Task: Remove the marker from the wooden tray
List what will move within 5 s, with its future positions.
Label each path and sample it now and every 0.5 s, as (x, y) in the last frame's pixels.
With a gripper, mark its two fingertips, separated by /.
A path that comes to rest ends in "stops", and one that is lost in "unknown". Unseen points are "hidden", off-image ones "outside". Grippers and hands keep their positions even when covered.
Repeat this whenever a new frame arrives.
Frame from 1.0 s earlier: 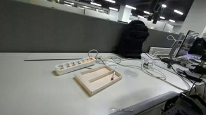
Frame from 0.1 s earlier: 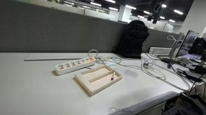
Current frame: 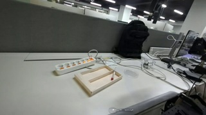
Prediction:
black robot gripper: (149, 20)/(154, 23) (141, 30)/(147, 32) (130, 46)/(137, 45) (124, 58)/(130, 56) (120, 64)/(127, 61) (113, 67)/(121, 63) (110, 70)/(119, 66) (109, 73)/(120, 70) (109, 75)/(118, 72) (108, 76)/(116, 75) (109, 74)/(115, 73)

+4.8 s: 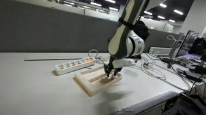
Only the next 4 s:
white marker with red cap: (113, 74) (114, 68) (116, 62) (123, 62) (129, 62) (131, 63) (133, 66) (134, 69) (132, 70)
black robot gripper: (108, 77)/(115, 76) (111, 70)/(115, 70) (114, 64)/(116, 64) (120, 64)/(123, 64) (127, 64)/(129, 64) (129, 66)/(132, 66) (131, 68)/(134, 69) (131, 71)/(134, 72) (130, 73)/(132, 74)

